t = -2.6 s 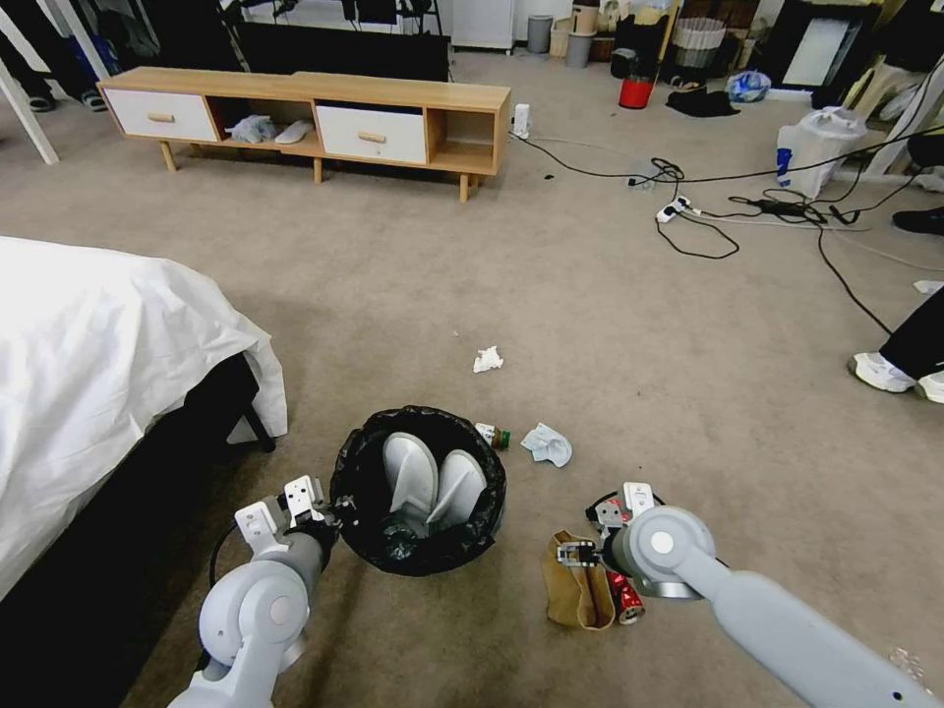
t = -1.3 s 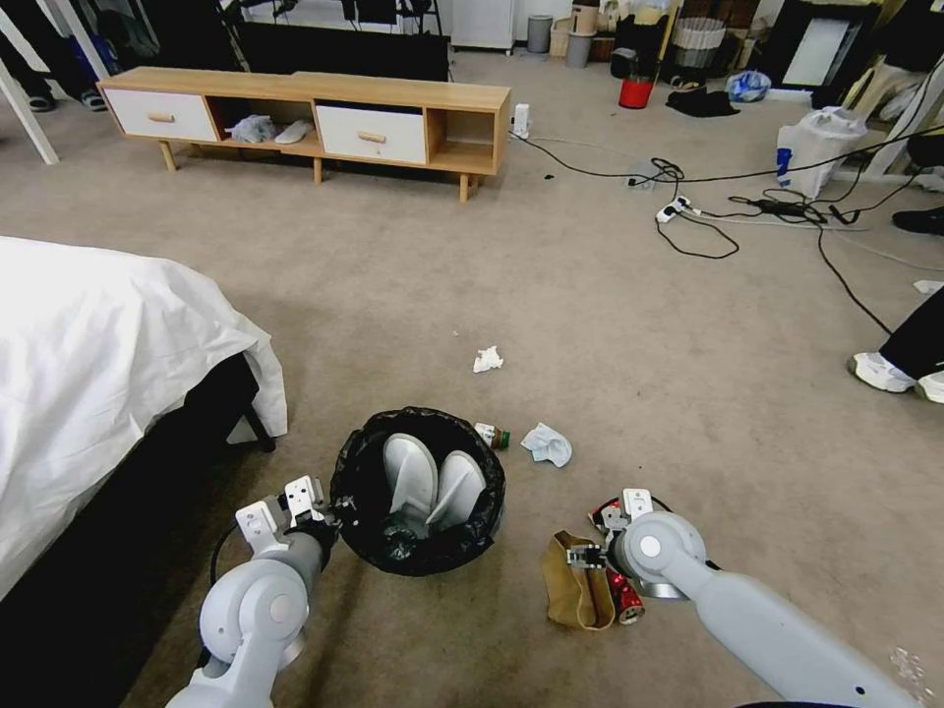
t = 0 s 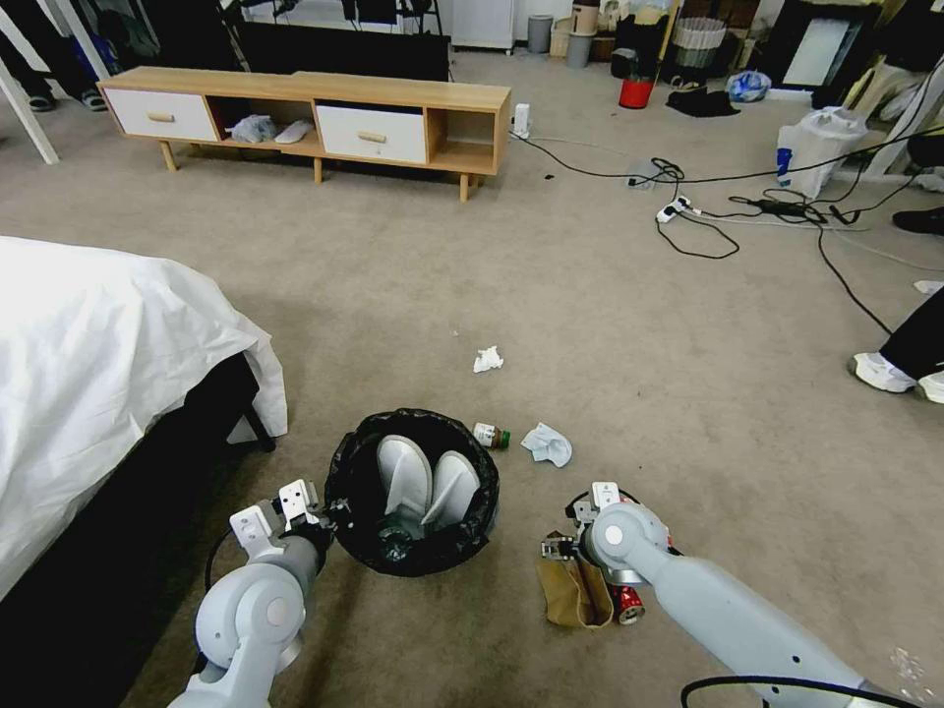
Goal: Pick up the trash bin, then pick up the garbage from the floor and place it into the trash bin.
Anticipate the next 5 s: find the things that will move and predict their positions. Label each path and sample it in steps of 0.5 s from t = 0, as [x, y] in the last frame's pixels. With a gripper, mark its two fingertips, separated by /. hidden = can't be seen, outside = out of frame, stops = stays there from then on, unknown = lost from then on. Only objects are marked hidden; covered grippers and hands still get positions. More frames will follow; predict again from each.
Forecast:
trash bin with black liner: [411, 493] [413, 494] [414, 495] [418, 497] [422, 499] [429, 497] [438, 497] [448, 500] [466, 499] [479, 496] [485, 492]
brown paper bag: [575, 583] [575, 582] [574, 581] [584, 580] [599, 578] [642, 534] [671, 471] [647, 403] [587, 363] [515, 360] [494, 385]
robot's left gripper: [346, 498]/[347, 497] [349, 498]/[350, 497] [348, 501]/[350, 501] [353, 502]/[355, 501] [355, 503]/[356, 503] [361, 499]/[362, 498] [372, 499]/[374, 499] [381, 500]/[383, 499] [397, 496]/[398, 495] [412, 492]/[413, 491] [419, 490]/[420, 490]
robot's right gripper: [596, 552]/[545, 550] [602, 559]/[554, 558] [581, 562]/[559, 562] [577, 562]/[577, 562] [595, 557]/[595, 557] [633, 514]/[632, 514] [683, 451]/[683, 451] [655, 379]/[654, 380] [608, 342]/[607, 342] [536, 343]/[536, 344] [489, 362]/[489, 362]

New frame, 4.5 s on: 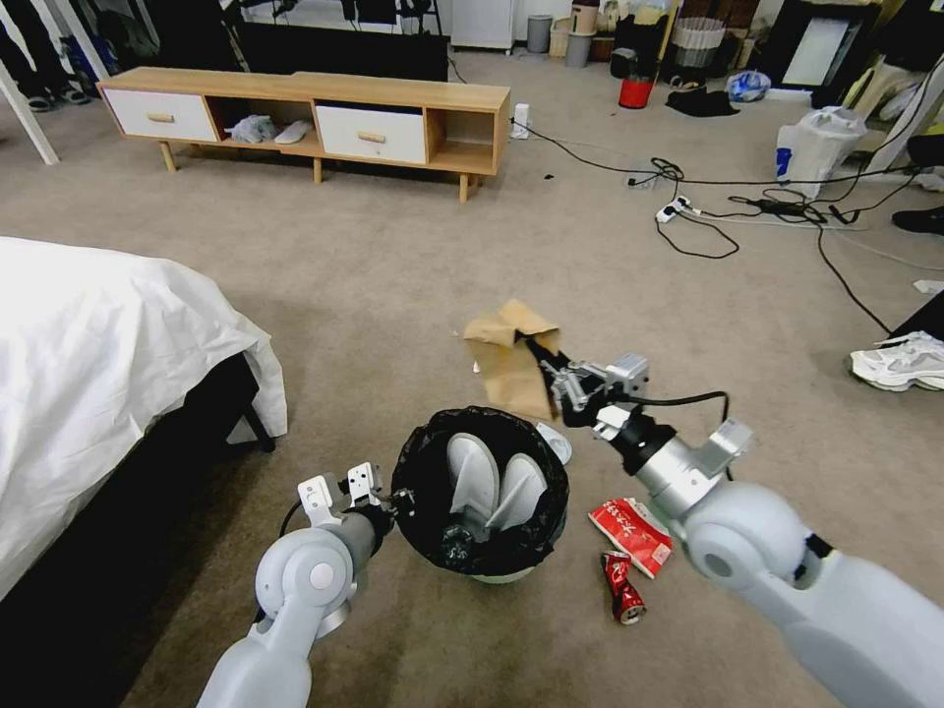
trash bin with black liner: [479, 496] [485, 492] [490, 488] [495, 485] [497, 483] [500, 480] [501, 476] [497, 473] [487, 479] [481, 486] [473, 491]
brown paper bag: [515, 360] [494, 385] [474, 409] [458, 432] [459, 446] [464, 456] [469, 465] [466, 463] [460, 469] [454, 475] [443, 480]
robot's left gripper: [412, 492]/[413, 491] [419, 490]/[420, 490] [432, 487]/[433, 487] [434, 483]/[435, 483] [432, 483]/[433, 483] [436, 481]/[437, 480] [435, 477]/[436, 476] [431, 476]/[432, 475] [424, 481]/[426, 480] [417, 488]/[418, 487] [406, 492]/[408, 491]
robot's right gripper: [536, 343]/[536, 344] [489, 362]/[489, 362] [474, 391]/[474, 391] [474, 425]/[473, 426] [473, 440]/[473, 440] [483, 433]/[471, 446] [500, 426]/[463, 464] [504, 424]/[466, 464] [521, 385]/[476, 435] [566, 350]/[513, 414] [639, 336]/[580, 401]

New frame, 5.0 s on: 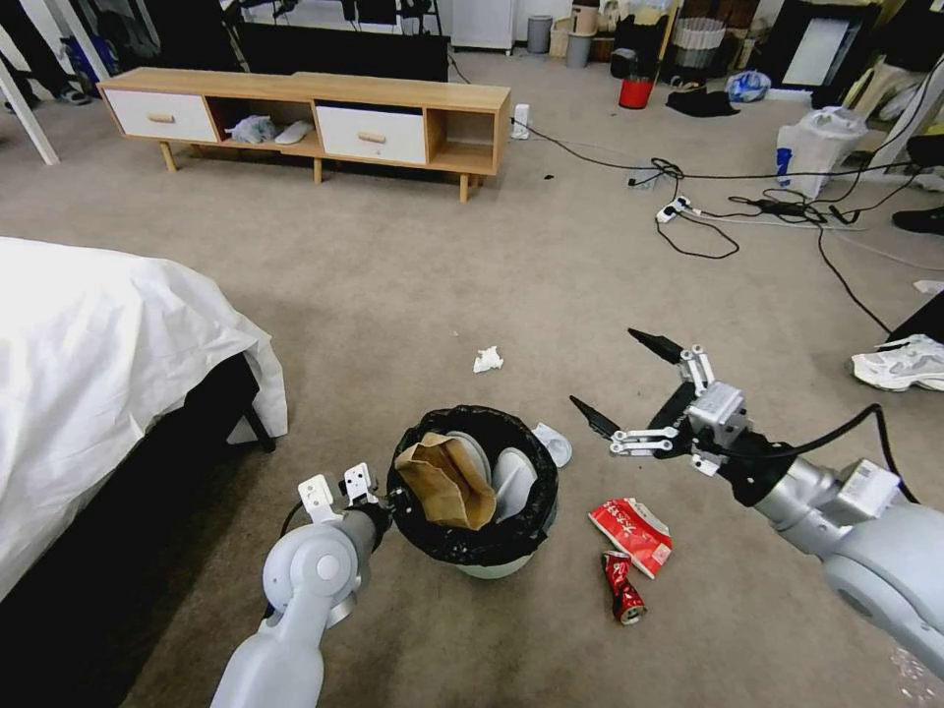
trash bin with black liner: [474, 491] [461, 482] [449, 474] [449, 471] [453, 472] [447, 471] [444, 472] [443, 474] [442, 476] [440, 479] [435, 481]
brown paper bag: [444, 481] [432, 473] [421, 466] [421, 464] [425, 465] [419, 466] [416, 467] [415, 469] [414, 472] stops
robot's left gripper: [408, 491]/[409, 491] [398, 482]/[399, 482] [380, 479]/[382, 478] [382, 473]/[384, 473] [387, 477]/[388, 476] [381, 477]/[383, 476] [378, 478]/[379, 477] [375, 480]/[377, 479] [376, 481]/[377, 480] [375, 485]/[376, 484] [369, 487]/[371, 487]
robot's right gripper: [635, 334]/[577, 400] [665, 380]/[605, 433] [662, 425]/[601, 453] [662, 519]/[601, 532] [658, 546]/[595, 551] [611, 571]/[548, 567] [608, 584]/[545, 579] [621, 583]/[558, 578] [641, 579]/[579, 572] [639, 571]/[579, 562] [640, 586]/[582, 577]

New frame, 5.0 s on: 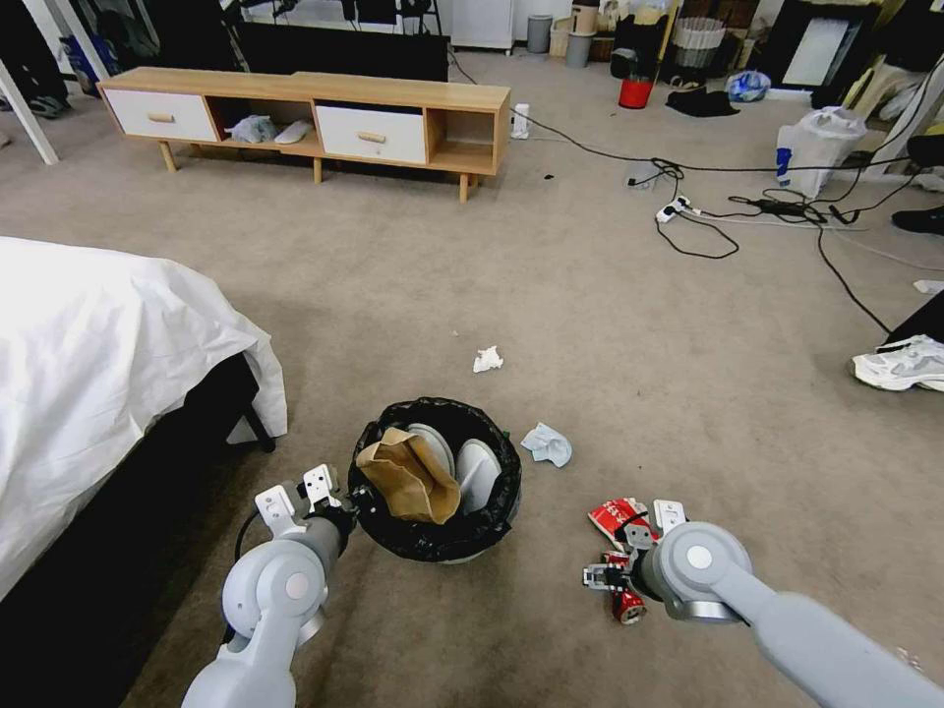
robot's right gripper: [641, 587]/[583, 578] [634, 579]/[578, 571] [636, 585]/[581, 578] [660, 587]/[603, 579] [656, 578]/[601, 571] [655, 578]/[601, 570] [656, 588]/[602, 581] [654, 585]/[601, 580] [665, 580]/[612, 574] stops

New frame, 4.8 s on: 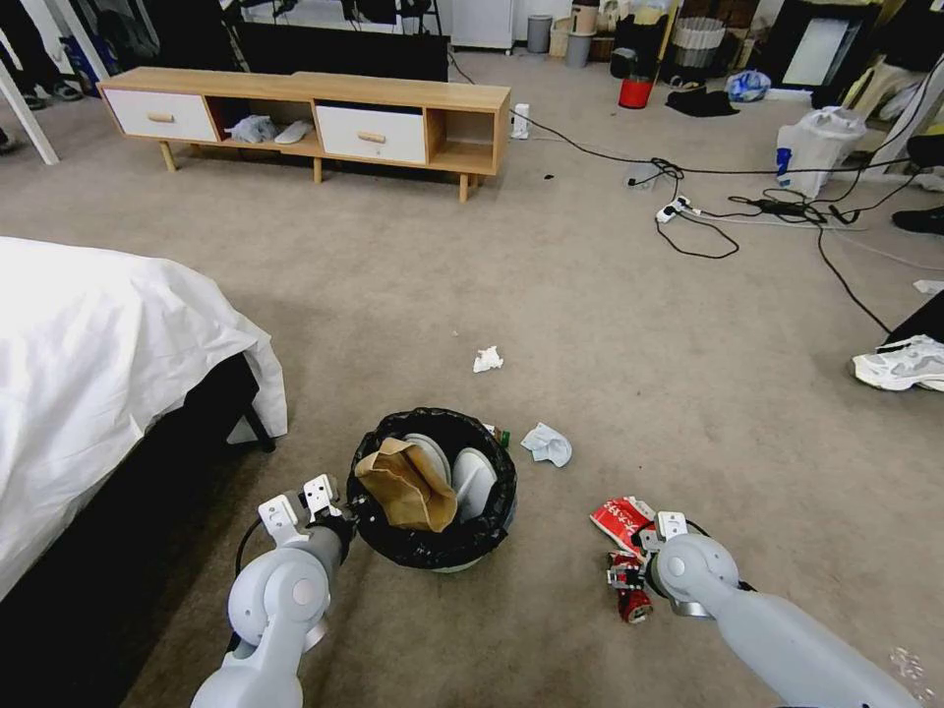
trash bin with black liner: [432, 490] [432, 488] [432, 490] [432, 489] [434, 492] [437, 496] [440, 505] [452, 507] [467, 504] [479, 504] [481, 519]
brown paper bag: [406, 485] [406, 484] [406, 484] [406, 483] [408, 486] [410, 490] [414, 499] [424, 500] [438, 494] [450, 491] [453, 504]
crushed red soda can: [630, 587] [630, 587] [634, 586] [633, 586] [639, 582] [659, 564] [675, 518] [654, 454] [619, 387] [575, 367] [552, 367]
robot's left gripper: [367, 496]/[368, 496] [367, 495]/[368, 494] [367, 496]/[368, 495] [368, 495]/[369, 495] [369, 496]/[371, 496] [371, 499]/[372, 499] [374, 508]/[375, 507] [380, 514]/[382, 513] [398, 509]/[400, 508] [411, 508]/[412, 507] [413, 521]/[415, 520]
robot's right gripper: [664, 582]/[610, 577] [660, 582]/[609, 578] [641, 577]/[617, 575] [633, 575]/[623, 575] [637, 574]/[627, 573] [654, 552]/[644, 552] [684, 521]/[673, 521] [655, 430]/[644, 432] [625, 371]/[614, 377] [584, 363]/[573, 371] [559, 363]/[549, 372]

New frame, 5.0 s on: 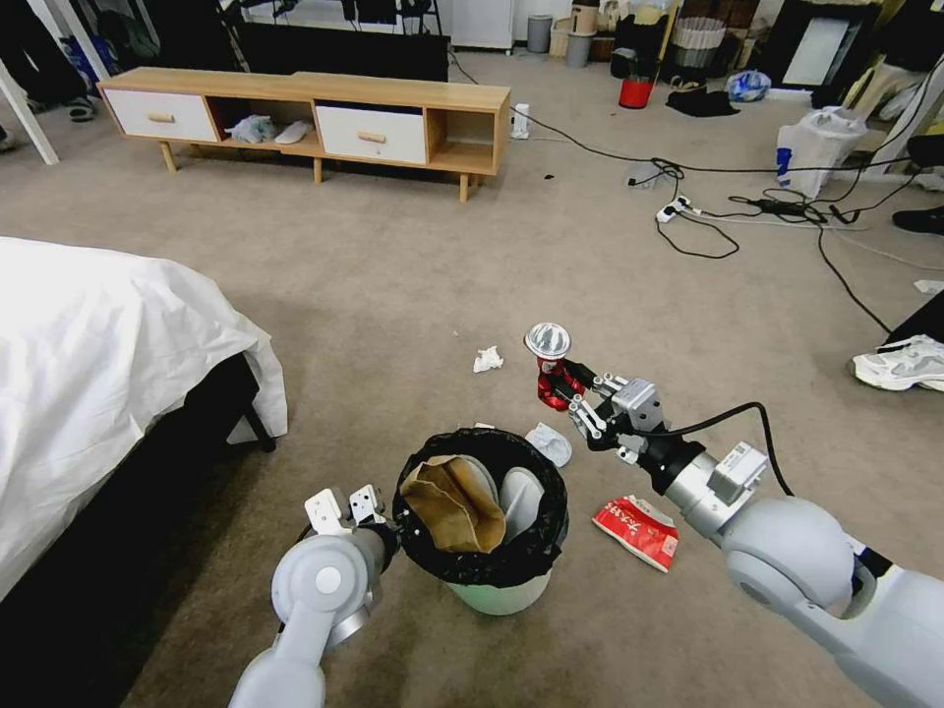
trash bin with black liner: [481, 519] [500, 522] [505, 524] [506, 522] [504, 516] [503, 512] [500, 509] [497, 505] [495, 503] [489, 502] [470, 503]
brown paper bag: [453, 504] [472, 506] [476, 508] [476, 506] [476, 502] [475, 497] [472, 494] [469, 490] [465, 487] [460, 486] [440, 489]
crushed red soda can: [552, 367] [540, 385] [529, 401] [521, 416] [513, 426] [506, 432] [499, 448] [498, 473] [507, 485] [504, 487] [487, 492]
robot's left gripper: [413, 521]/[415, 520] [433, 523]/[435, 522] [437, 524]/[438, 523] [438, 521]/[439, 520] [438, 517]/[439, 516] [437, 513]/[438, 513] [433, 510]/[434, 509] [433, 508]/[434, 507] [429, 506]/[430, 505] [424, 505]/[425, 504] [405, 507]/[406, 506]
robot's right gripper: [559, 363]/[549, 372] [545, 381]/[536, 391] [532, 400]/[523, 409] [527, 415]/[517, 423] [517, 425]/[508, 434] [508, 433]/[499, 442] [511, 428]/[491, 448] [523, 428]/[489, 462] [520, 433]/[485, 466] [525, 407]/[490, 442] [576, 369]/[535, 408]

